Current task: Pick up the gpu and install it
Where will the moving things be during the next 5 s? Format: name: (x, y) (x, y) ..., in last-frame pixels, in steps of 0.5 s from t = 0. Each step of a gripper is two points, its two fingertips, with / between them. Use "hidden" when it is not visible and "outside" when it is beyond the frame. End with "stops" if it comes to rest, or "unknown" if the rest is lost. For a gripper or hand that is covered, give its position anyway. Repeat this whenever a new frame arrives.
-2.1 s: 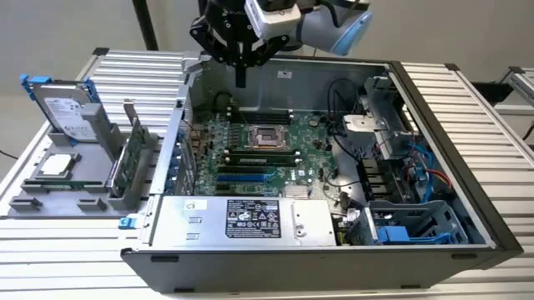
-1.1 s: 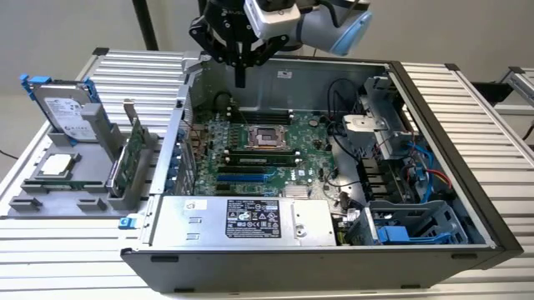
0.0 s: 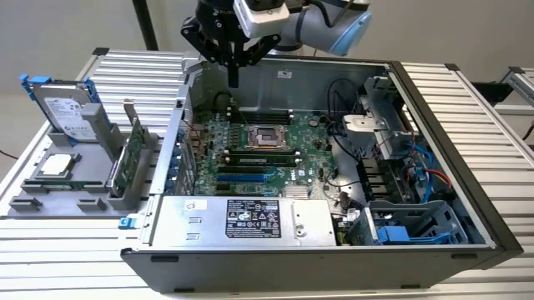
gripper: (233, 85)/(233, 85) (230, 85)/(230, 85) (226, 85)/(226, 85) (222, 85)/(222, 85) (219, 85)/(219, 85) (215, 85)/(215, 85) (212, 85)/(212, 85) (209, 85)/(209, 85) (205, 85)/(205, 85) (202, 85)/(202, 85) (198, 85)/(198, 85)

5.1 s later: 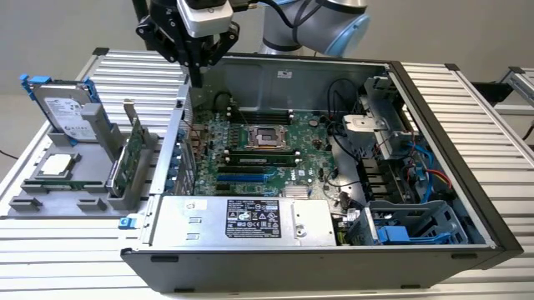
gripper: (197, 85)/(197, 85) (194, 85)/(194, 85) (190, 85)/(190, 85) (186, 85)/(186, 85) (182, 85)/(182, 85) (179, 85)/(179, 85) (176, 85)/(176, 85) (172, 85)/(172, 85) (169, 85)/(169, 85) (166, 85)/(166, 85) (162, 85)/(162, 85)

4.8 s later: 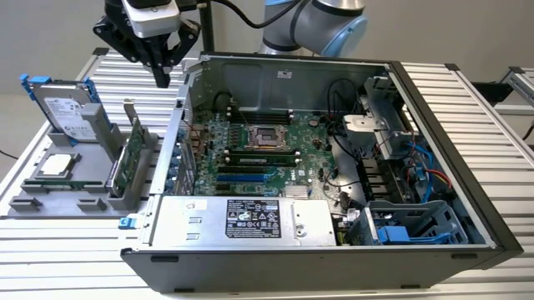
gripper: (164, 85)/(164, 85) (160, 85)/(160, 85) (156, 85)/(156, 85) (153, 85)/(153, 85) (150, 86)/(150, 86) (146, 86)/(146, 86) (142, 86)/(142, 86) (139, 86)/(139, 86) (136, 86)/(136, 86) (132, 86)/(132, 86) (129, 86)/(129, 86)

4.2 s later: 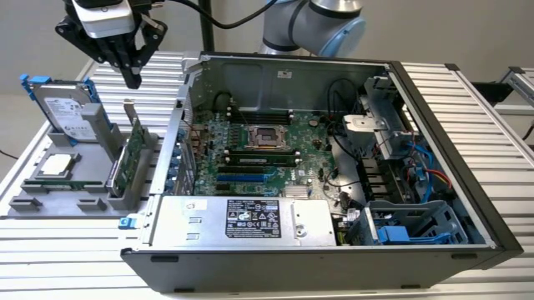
gripper: (134, 86)/(134, 86) (131, 86)/(131, 86) (128, 86)/(128, 86) (124, 86)/(124, 86) (121, 86)/(121, 86) (117, 86)/(117, 86) (113, 86)/(113, 86) (109, 86)/(109, 86) (106, 87)/(106, 87) (103, 87)/(103, 87) (98, 87)/(98, 87)

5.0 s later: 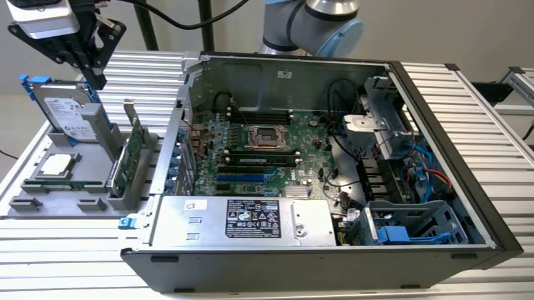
gripper: (98, 87)/(98, 87) (93, 87)/(93, 87) (90, 87)/(90, 87) (90, 87)/(90, 87) (90, 87)/(90, 87) (90, 87)/(90, 87) (90, 87)/(90, 87) (91, 88)/(91, 88) (91, 88)/(91, 88) (118, 83)/(56, 79) (119, 84)/(57, 80)

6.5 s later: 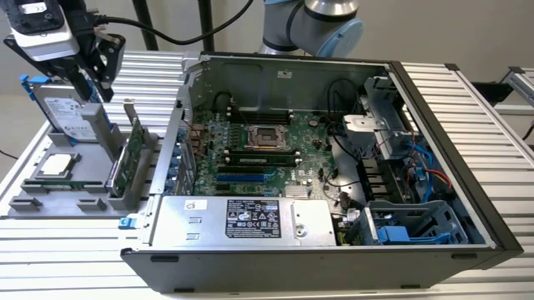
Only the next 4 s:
gripper: (123, 93)/(64, 90) (124, 96)/(65, 93) (125, 98)/(67, 95) (126, 100)/(68, 97) (127, 102)/(69, 99) (128, 105)/(70, 101) (129, 108)/(72, 104) (130, 110)/(73, 107) (131, 113)/(75, 110)

